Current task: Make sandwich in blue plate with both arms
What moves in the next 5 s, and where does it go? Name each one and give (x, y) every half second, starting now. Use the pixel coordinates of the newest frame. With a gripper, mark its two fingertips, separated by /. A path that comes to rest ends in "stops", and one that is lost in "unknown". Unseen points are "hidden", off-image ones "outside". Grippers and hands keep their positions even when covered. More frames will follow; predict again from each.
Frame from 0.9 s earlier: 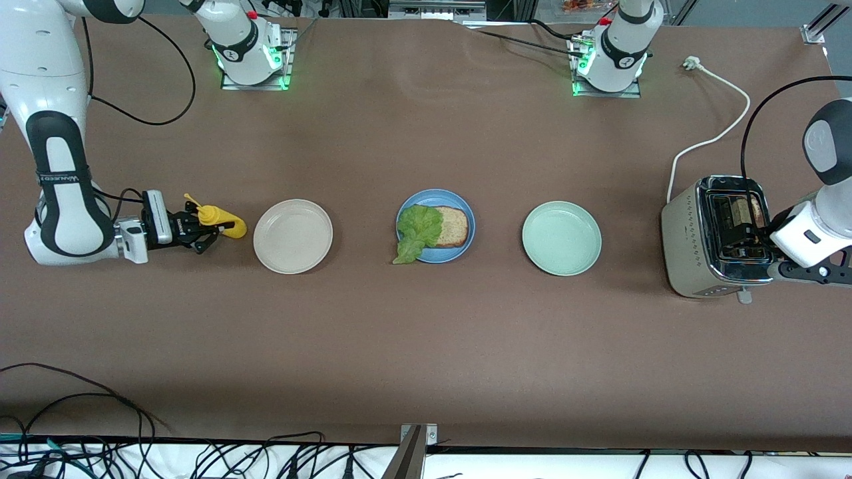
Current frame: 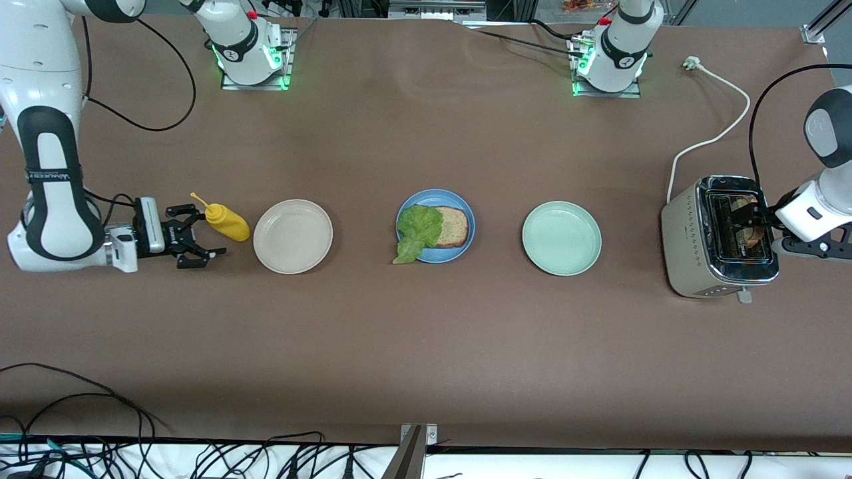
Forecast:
brown bread slice: (747, 224) (748, 224) (748, 224) (752, 227) (762, 233) (777, 241) (717, 225) (616, 208) (521, 198) (460, 204) (425, 208)
robot's left gripper: (736, 228)/(782, 234) (740, 226)/(772, 231) (751, 228)/(757, 229) (760, 230)/(764, 231) (784, 238)/(789, 238) (805, 236)/(809, 237) (739, 219)/(744, 220) (629, 214)/(632, 215) (526, 199)/(530, 200) (468, 211)/(471, 211) (431, 211)/(434, 211)
robot's right gripper: (225, 248)/(218, 217) (182, 262)/(174, 226) (134, 266)/(130, 226) (135, 258)/(143, 216) (110, 207)/(149, 179) (84, 160)/(136, 157) (38, 128)/(90, 133) (30, 130)/(83, 136) (22, 134)/(75, 142) stops

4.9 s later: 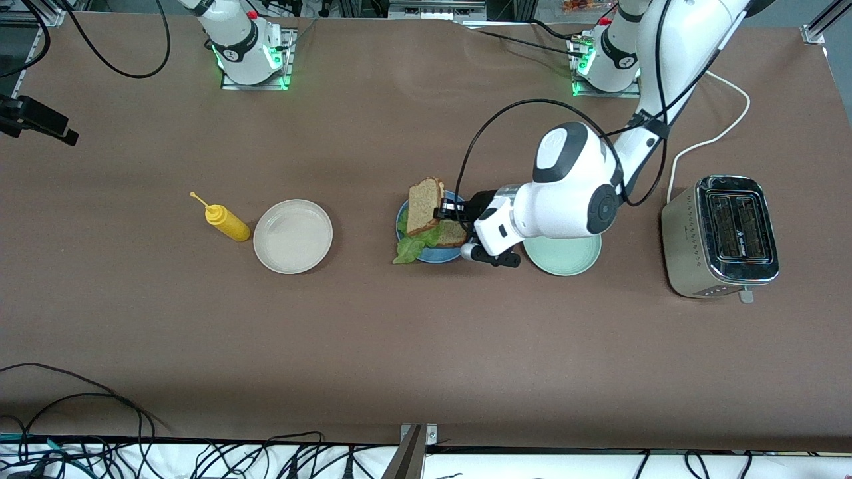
brown bread slice: (425, 206) (425, 212) (427, 218) (438, 221) (442, 226) stops
robot's left gripper: (435, 212)/(437, 212) (431, 217)/(434, 218) (438, 225)/(441, 226) (437, 229)/(460, 234) (446, 233)/(478, 240) (488, 225)/(527, 233) (571, 196)/(618, 200) (635, 167)/(688, 171) (666, 162)/(721, 168) (687, 143)/(743, 148) (685, 136)/(741, 141)
robot's right gripper: (21, 132)/(73, 140) (20, 130)/(72, 138) (13, 121)/(65, 129) (15, 119)/(64, 128) (8, 106)/(58, 114) (20, 122)/(73, 131) (20, 145)/(73, 154) (26, 152)/(78, 160) (39, 162)/(93, 168) (37, 163)/(94, 165) (47, 160)/(103, 161)

